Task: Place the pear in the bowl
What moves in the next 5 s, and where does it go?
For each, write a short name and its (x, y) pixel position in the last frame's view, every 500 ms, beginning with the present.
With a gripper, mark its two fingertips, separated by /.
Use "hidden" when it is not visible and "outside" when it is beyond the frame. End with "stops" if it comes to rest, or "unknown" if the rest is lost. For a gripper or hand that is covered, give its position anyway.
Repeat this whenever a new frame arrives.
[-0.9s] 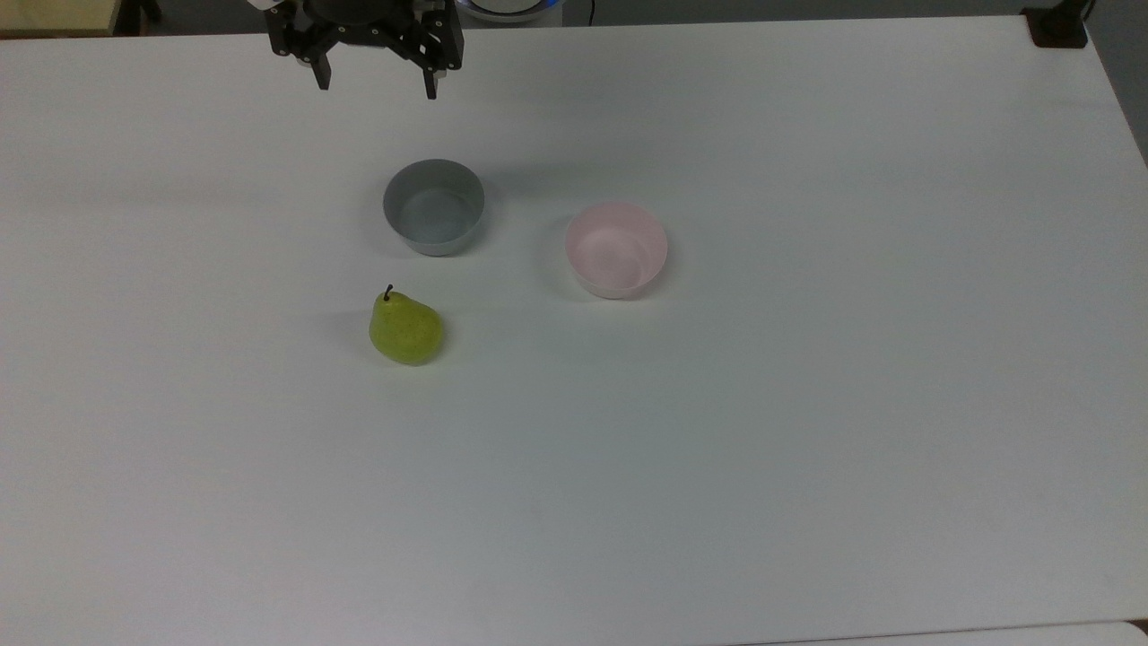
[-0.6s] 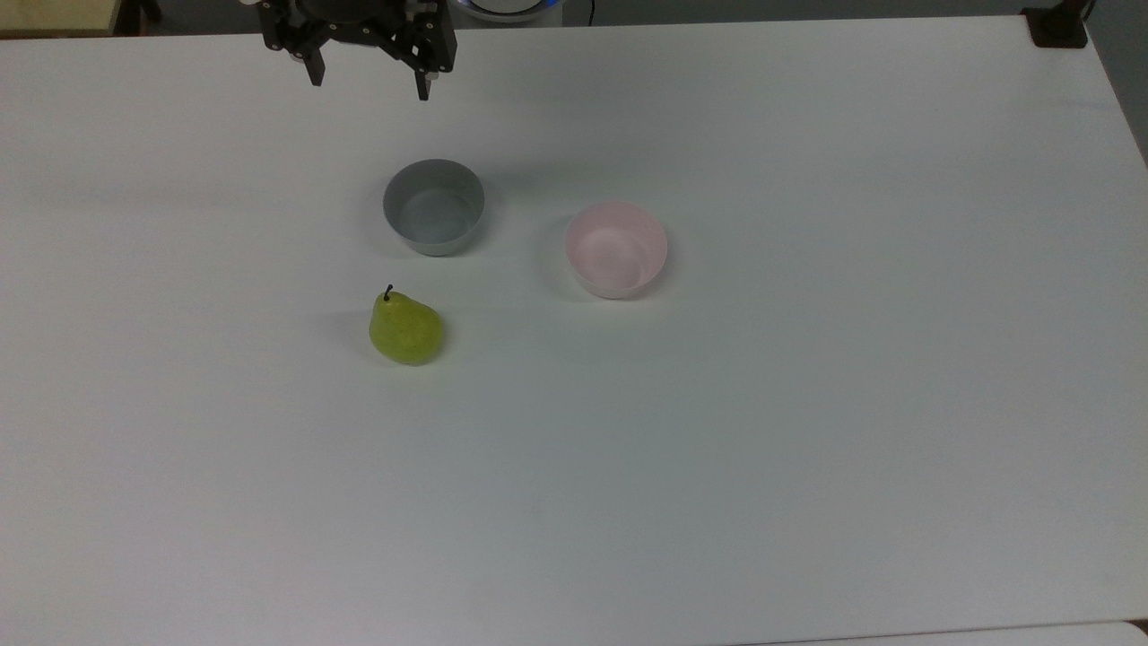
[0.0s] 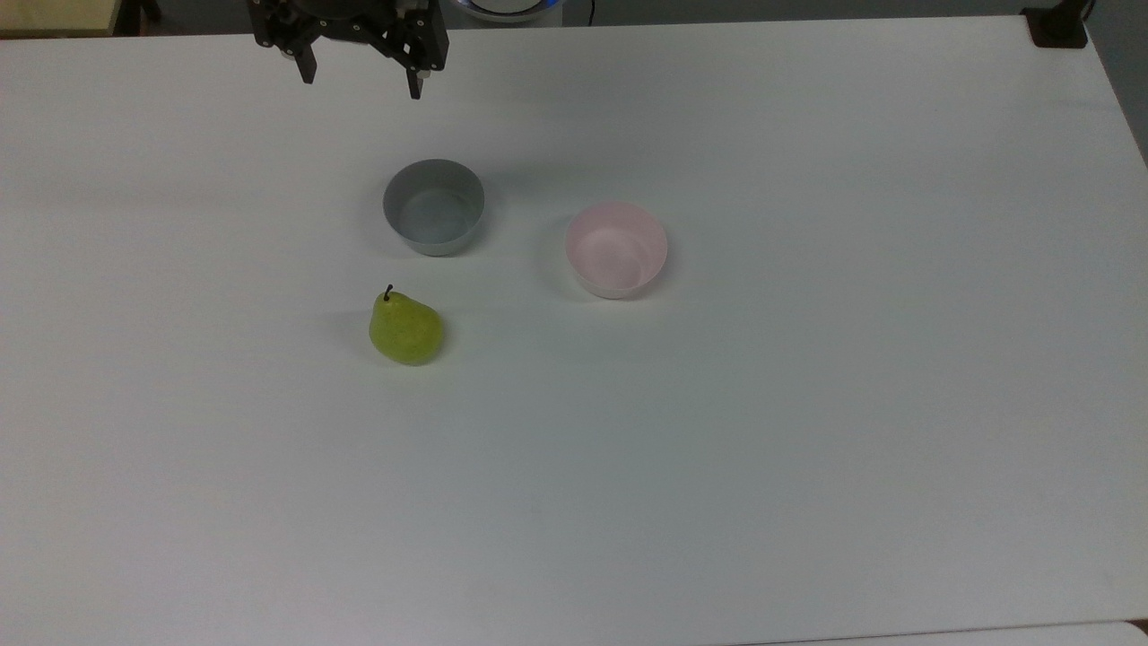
green pear: (407, 328) (407, 328) (407, 328) (406, 328) (398, 330) (395, 329) (439, 282) (563, 239) (629, 239) stops
gripper: (317, 79)/(413, 92) (315, 155)/(408, 166) (318, 257)/(404, 265) (343, 304)/(425, 308) (356, 322)/(435, 324) (365, 327)/(428, 328) (372, 278)/(442, 279) (540, 235)/(602, 222) (598, 241)/(651, 224) (592, 247)/(659, 225) (559, 227)/(638, 213)

